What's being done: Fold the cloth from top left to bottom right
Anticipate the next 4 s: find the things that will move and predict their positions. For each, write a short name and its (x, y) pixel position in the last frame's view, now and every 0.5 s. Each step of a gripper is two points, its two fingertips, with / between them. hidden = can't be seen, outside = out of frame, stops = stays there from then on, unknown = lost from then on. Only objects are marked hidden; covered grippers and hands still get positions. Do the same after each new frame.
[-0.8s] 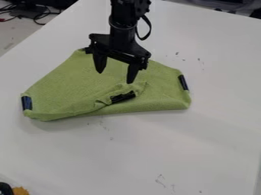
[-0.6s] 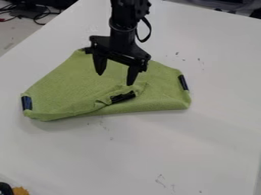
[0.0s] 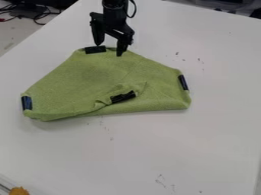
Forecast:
green cloth with black tape: (104, 85) (104, 85) (104, 85) (104, 84) (104, 82) (103, 81) (101, 79) (106, 89) (109, 95)
black robot gripper: (98, 45)/(119, 56) (85, 37)/(103, 47) (82, 43)/(101, 52) (84, 47)/(100, 54) (92, 50)/(101, 54) (91, 45)/(96, 47) (95, 40)/(100, 41) (102, 77)/(107, 78) (106, 99)/(111, 100)

